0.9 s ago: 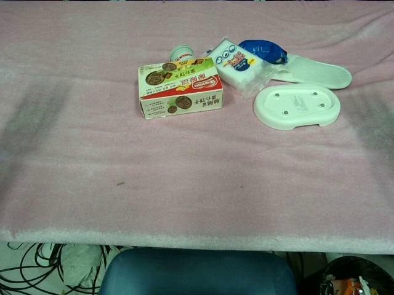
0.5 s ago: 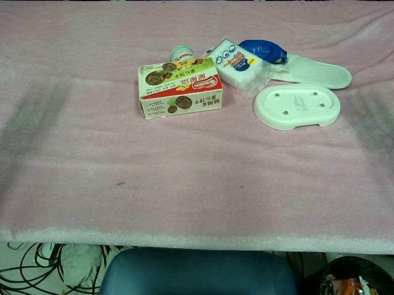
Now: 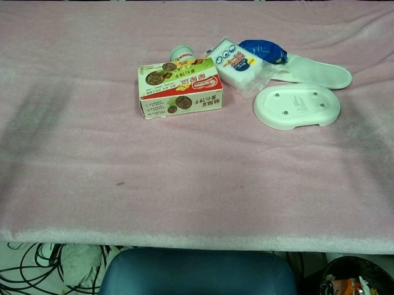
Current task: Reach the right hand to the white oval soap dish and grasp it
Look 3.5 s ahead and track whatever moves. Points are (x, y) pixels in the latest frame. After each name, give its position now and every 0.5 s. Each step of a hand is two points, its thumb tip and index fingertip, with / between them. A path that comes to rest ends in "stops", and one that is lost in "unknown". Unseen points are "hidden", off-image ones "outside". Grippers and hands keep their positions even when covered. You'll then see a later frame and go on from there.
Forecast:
white oval soap dish: (297, 106) (297, 106) (297, 106) (297, 106) (297, 106) (299, 108) (311, 89) (339, 37)
robot hand: outside outside (316, 132)/(288, 80) (313, 128)/(284, 71) (311, 131)/(278, 74) (309, 132)/(277, 83) (318, 119)/(290, 66) (340, 81)/(322, 6)

